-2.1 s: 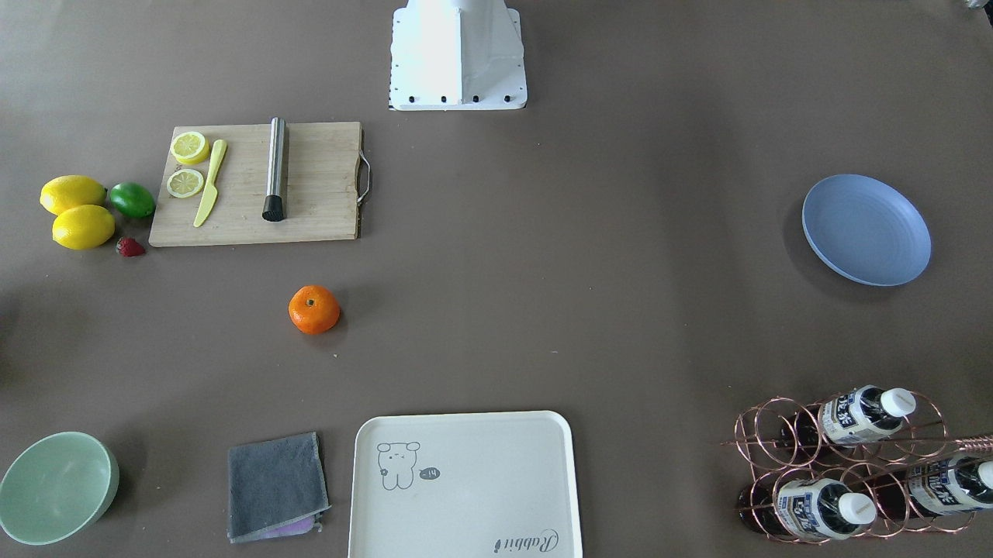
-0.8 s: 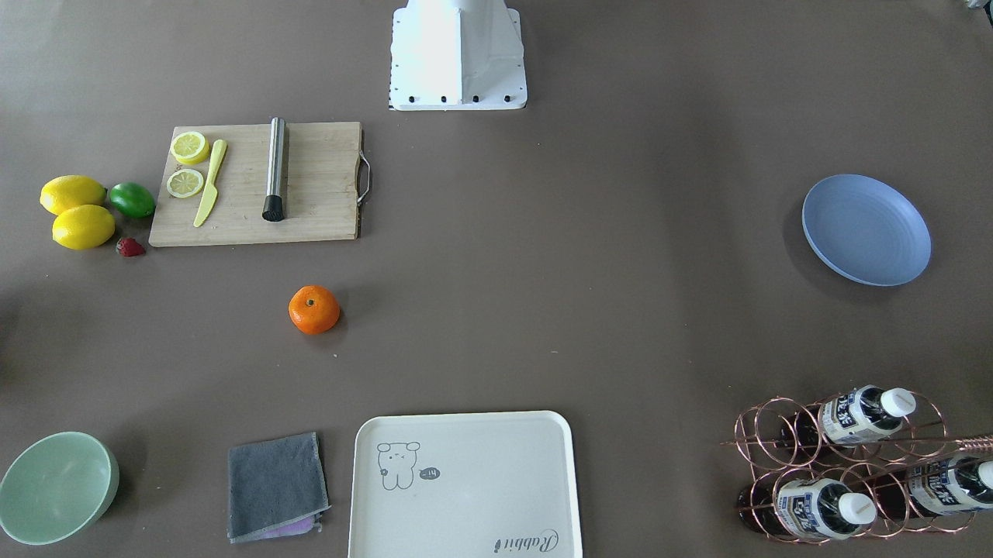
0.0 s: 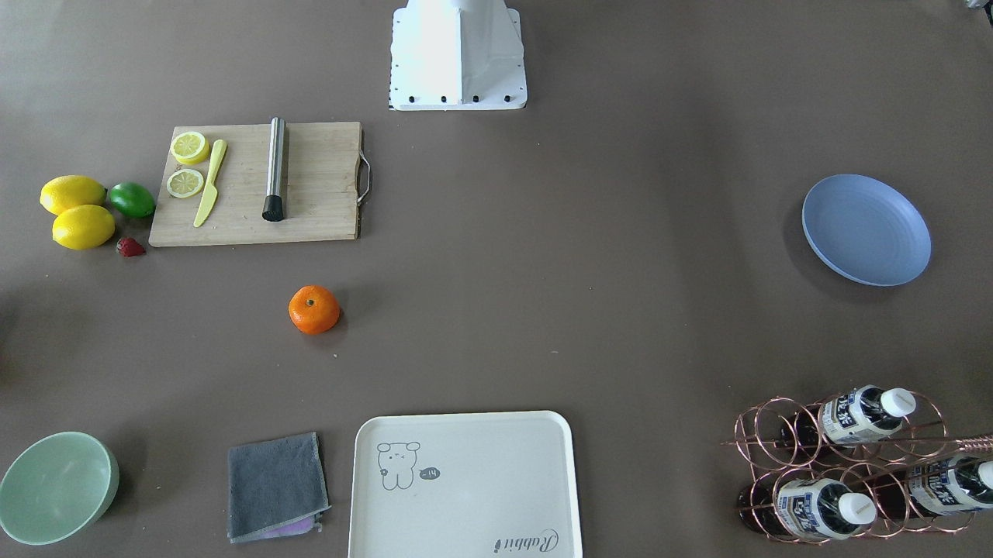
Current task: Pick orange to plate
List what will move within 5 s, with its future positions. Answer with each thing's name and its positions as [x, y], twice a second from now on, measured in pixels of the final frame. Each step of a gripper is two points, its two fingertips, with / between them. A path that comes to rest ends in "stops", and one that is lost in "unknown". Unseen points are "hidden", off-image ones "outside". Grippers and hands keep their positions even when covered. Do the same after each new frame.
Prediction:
blue plate: [866, 229] [866, 229] [866, 229] [866, 229] [866, 229] [866, 229] [866, 229] [866, 229] [827, 229] [771, 229] [716, 229]
robot's left gripper: outside outside outside outside outside outside/[981, 195] [977, 220]/[929, 213] [953, 228]/[908, 219] [931, 230]/[909, 225] [908, 227]/[905, 226] [826, 225]/[824, 224]

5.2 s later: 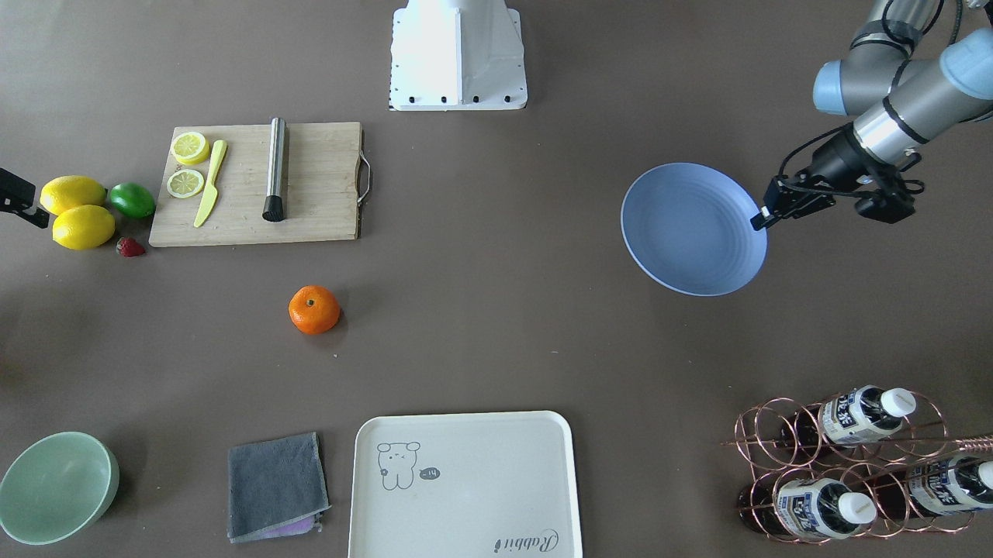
blue plate: [694, 229] [604, 232] [514, 236] [464, 238] stops
orange: [313, 310] [313, 310] [313, 310] [313, 310] [313, 310] [313, 310] [333, 299] [383, 270] [428, 244] [438, 236] [448, 228]
robot's left gripper: [756, 227]/[754, 227] [613, 236]/[611, 236] [545, 231]/[543, 231] [527, 233]/[525, 233] [524, 233]/[523, 232] [524, 231]/[522, 231] [524, 231]/[521, 231] [553, 232]/[517, 229] [632, 251]/[586, 246] [645, 253]/[599, 248] [647, 252]/[601, 247]
robot's right gripper: [44, 221]/outside [194, 244]/[133, 253] [274, 268]/[216, 276] [316, 281]/[261, 288] [334, 292]/[278, 297] [345, 304]/[290, 308] [342, 309]/[289, 313] [362, 295]/[319, 300] [462, 238]/[420, 240] [481, 223]/[441, 225] [480, 225]/[435, 227]

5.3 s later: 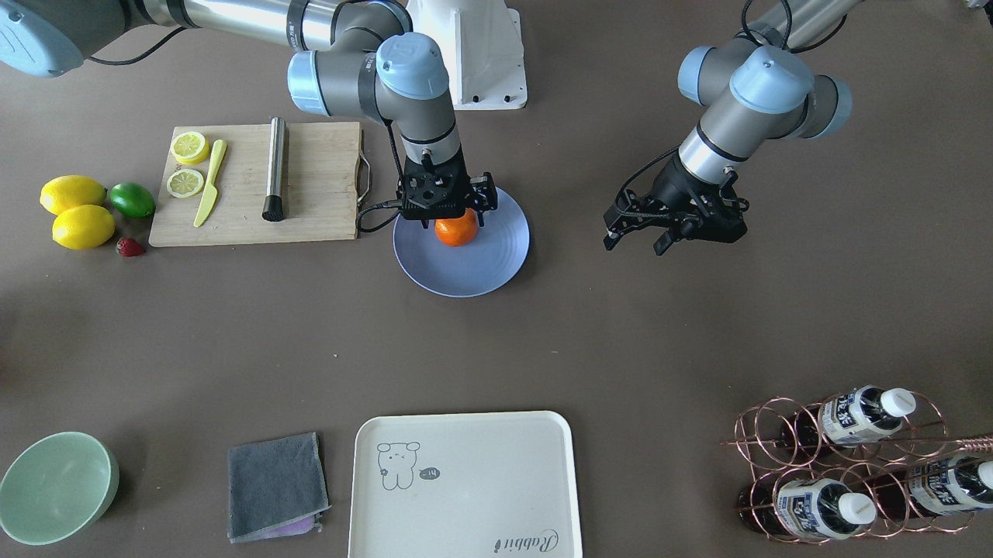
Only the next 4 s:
robot's left gripper: [653, 253]/[607, 248] [735, 262]/[685, 258] [903, 245]/[851, 236] outside/[963, 195] outside outside outside stops
robot's right gripper: [481, 225]/[430, 227] [395, 246]/[338, 249] [96, 270]/[23, 284] outside outside outside stops

